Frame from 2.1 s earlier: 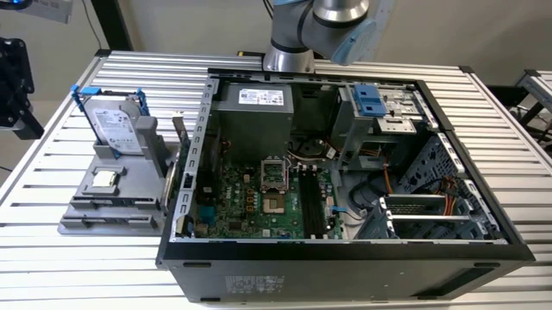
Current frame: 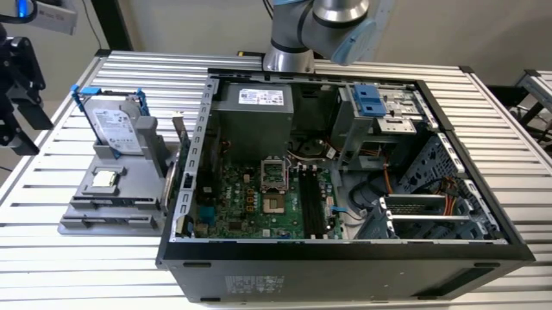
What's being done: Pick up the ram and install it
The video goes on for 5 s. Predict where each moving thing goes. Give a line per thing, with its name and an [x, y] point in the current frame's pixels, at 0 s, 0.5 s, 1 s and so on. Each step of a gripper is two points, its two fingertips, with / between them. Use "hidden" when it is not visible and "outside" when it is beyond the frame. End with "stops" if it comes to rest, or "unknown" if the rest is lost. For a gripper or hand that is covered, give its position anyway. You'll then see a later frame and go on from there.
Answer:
gripper: [48, 111]/[19, 164] [51, 116]/[23, 168] [55, 120]/[29, 172] [59, 125]/[34, 177] [62, 127]/[37, 179] [64, 130]/[41, 182] [66, 134]/[43, 185] [69, 138]/[46, 189] [72, 142]/[50, 193] [74, 147]/[53, 197] [76, 150]/[55, 200]

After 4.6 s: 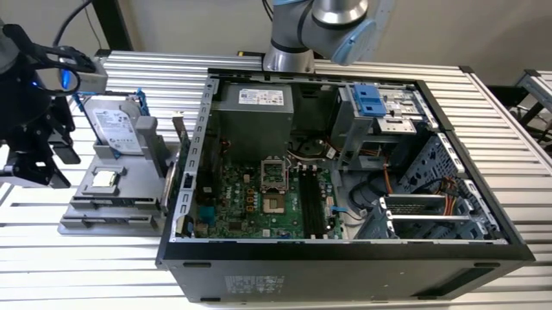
gripper: [75, 147]/[54, 198] [76, 150]/[55, 201] [78, 155]/[58, 204] [81, 159]/[61, 208] [84, 163]/[64, 211] [86, 166]/[67, 215] [88, 170]/[70, 218] [91, 174]/[73, 221] [95, 177]/[76, 224] [96, 180]/[78, 228] [97, 185]/[79, 232]

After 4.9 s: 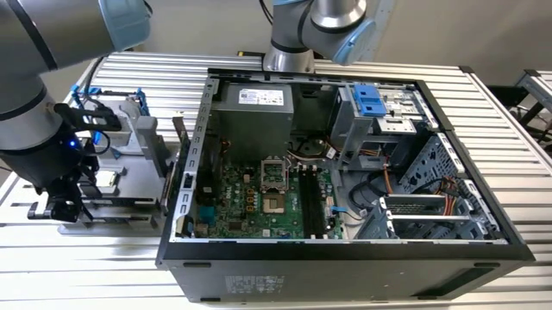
gripper: [97, 184]/[78, 232] [99, 187]/[79, 235] [101, 190]/[82, 238] [103, 193]/[84, 240] stops

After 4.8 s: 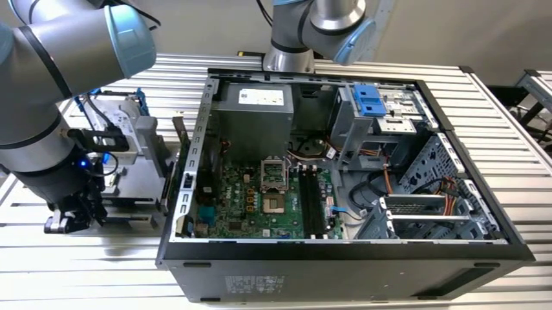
RAM stick: [108, 220] [108, 220] [108, 220] [108, 220] [108, 220] [107, 219] [106, 218] [105, 216] [103, 214] [102, 212] [100, 210]
gripper: [104, 196]/[86, 242] [99, 221]/[99, 221] [99, 221]/[99, 221] [99, 221]/[99, 221] [99, 221]/[99, 221] [99, 221]/[99, 221] [97, 220]/[97, 220] [95, 217]/[95, 217] [94, 215]/[94, 215] [92, 214]/[92, 214] [91, 212]/[91, 212]

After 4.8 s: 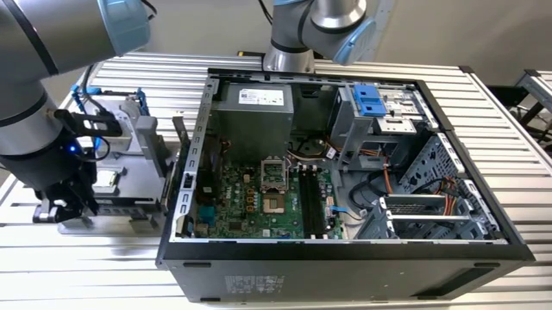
RAM stick: [101, 211] [100, 209] [99, 208] [98, 206] [96, 205] [95, 204] [93, 201] [91, 199] [89, 197] [88, 193] [86, 190]
gripper: [92, 213]/[92, 213] [90, 211]/[90, 211] [89, 209]/[89, 209] [88, 208]/[88, 208] [87, 207]/[87, 207] [85, 204]/[85, 204] [83, 202]/[83, 202] [81, 199]/[81, 199] [79, 197]/[79, 197] [76, 194]/[76, 194] [74, 191]/[74, 191]

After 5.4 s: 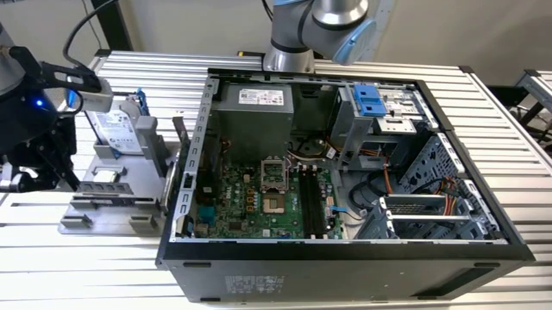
RAM stick: [84, 187] [82, 184] [79, 181] [77, 178] [75, 175] [72, 171] [69, 167] [66, 163] [63, 159] [61, 155] [58, 152]
gripper: [72, 188]/[72, 188] [69, 185]/[69, 185] [67, 182]/[67, 182] [65, 180]/[65, 180] [62, 176]/[62, 176] [58, 172]/[58, 172] [55, 168]/[55, 168] [52, 164]/[52, 164] [50, 160]/[50, 160] [49, 156]/[49, 156] [46, 153]/[46, 153]

